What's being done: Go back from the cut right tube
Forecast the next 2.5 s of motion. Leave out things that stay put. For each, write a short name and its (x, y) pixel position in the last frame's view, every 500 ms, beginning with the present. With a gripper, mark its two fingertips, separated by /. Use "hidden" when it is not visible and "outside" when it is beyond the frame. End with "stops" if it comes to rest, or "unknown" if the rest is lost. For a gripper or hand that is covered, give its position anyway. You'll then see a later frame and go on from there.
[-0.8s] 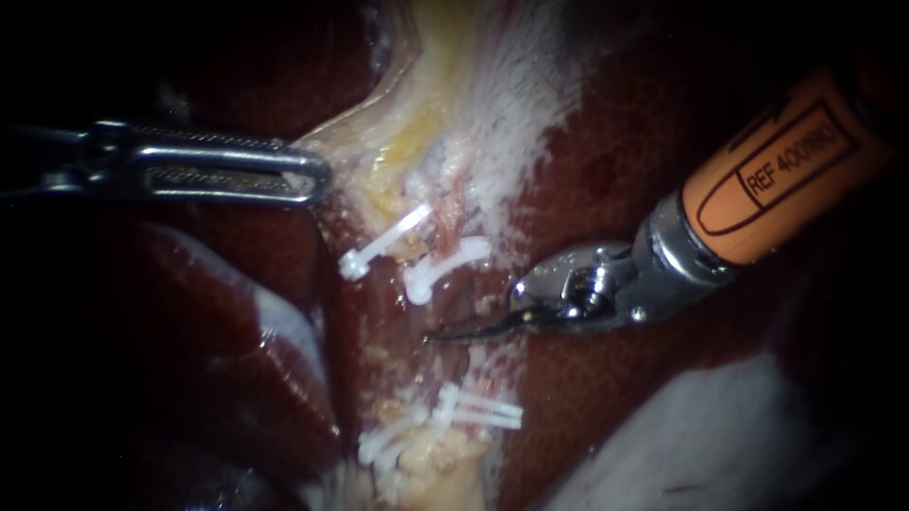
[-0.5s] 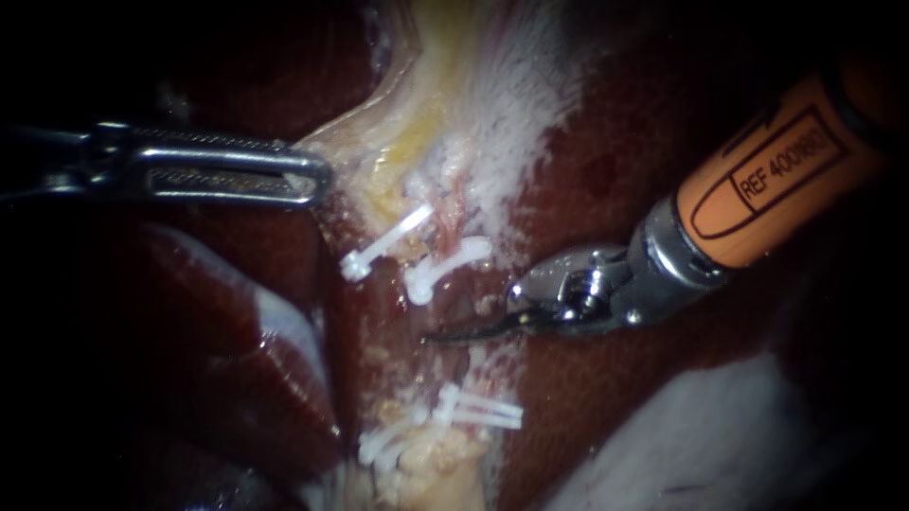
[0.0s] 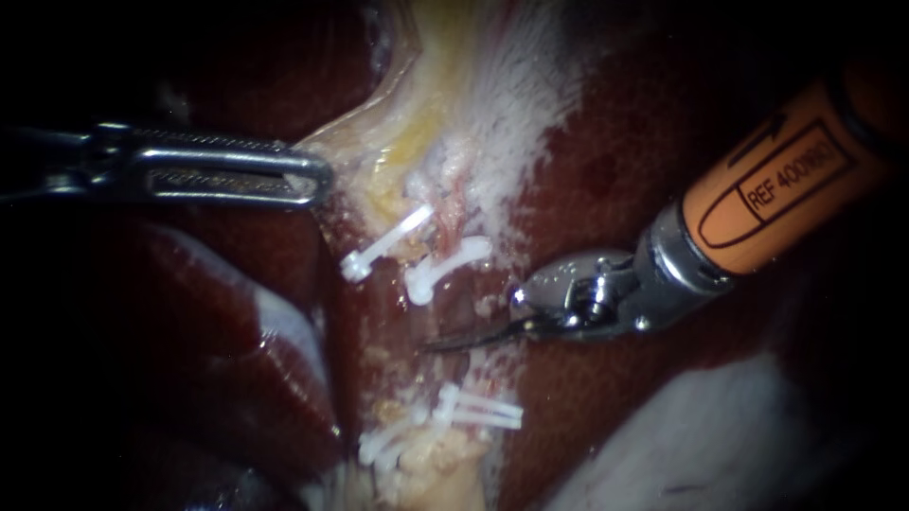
left gripper: (325, 166)/(331, 185) (323, 167)/(329, 185) (321, 168)/(327, 186) (320, 168)/(326, 186) (317, 162)/(322, 180) (368, 219)/(374, 236)
right gripper: (418, 346)/(420, 351) (447, 331)/(450, 365) (476, 315)/(479, 380) (525, 281)/(537, 354) (560, 257)/(578, 336) (561, 260)/(579, 339)

